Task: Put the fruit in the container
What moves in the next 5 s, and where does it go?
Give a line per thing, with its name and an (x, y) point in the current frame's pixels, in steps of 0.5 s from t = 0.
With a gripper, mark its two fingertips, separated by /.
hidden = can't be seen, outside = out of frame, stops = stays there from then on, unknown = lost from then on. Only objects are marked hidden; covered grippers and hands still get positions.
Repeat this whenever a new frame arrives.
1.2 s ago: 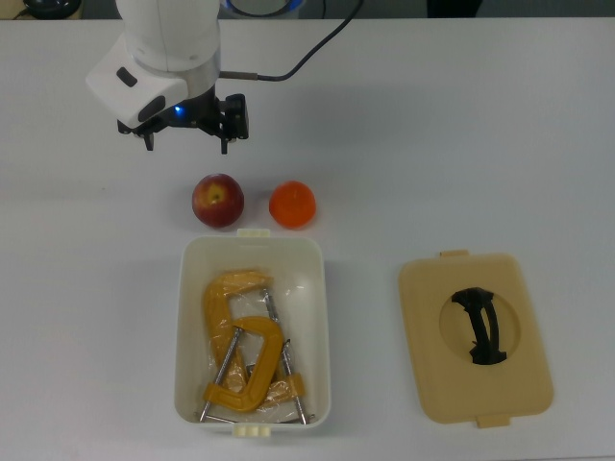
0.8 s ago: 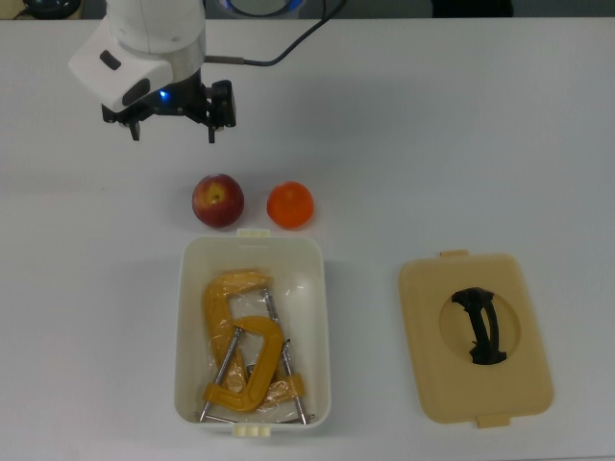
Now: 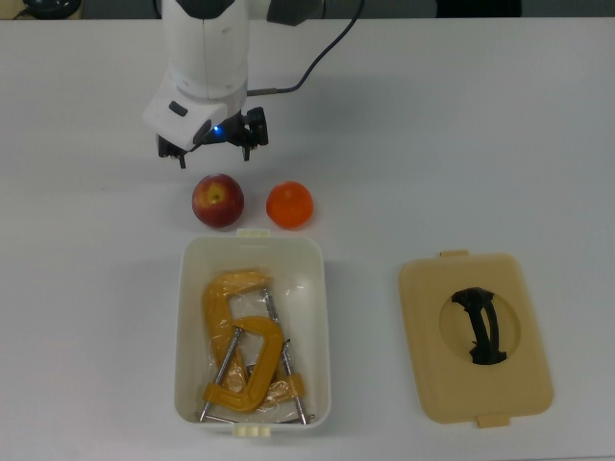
red apple: (218, 201) (218, 201) (222, 202) (223, 203) (220, 230) (229, 275) (237, 292) stops
gripper: (186, 165)/(244, 158) (192, 196)/(247, 188) (196, 202)/(244, 195) (197, 200)/(252, 195) (184, 218)/(246, 218) (189, 238)/(257, 239) (216, 187)/(279, 184) (256, 186)/(311, 179) (257, 195)/(309, 187) (270, 207)/(320, 196) (272, 208)/(316, 200)

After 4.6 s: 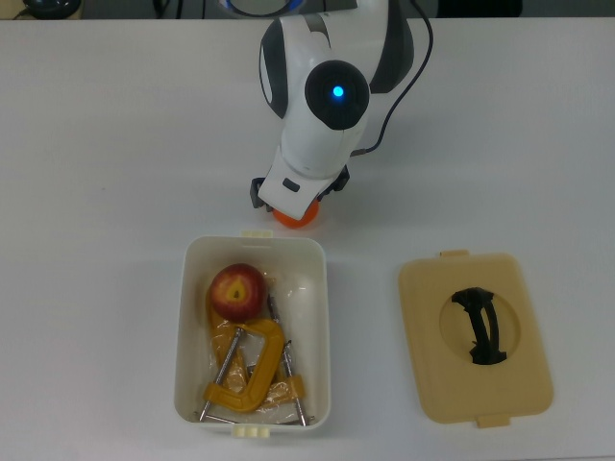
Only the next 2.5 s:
orange: (295, 205) (292, 198) (278, 222) (287, 276) (300, 301) (299, 301)
gripper: (271, 207)/(317, 198) (272, 203)/(317, 195) (246, 208)/(301, 205) (239, 253)/(299, 258) (199, 205)/(264, 214) (163, 162)/(230, 171)

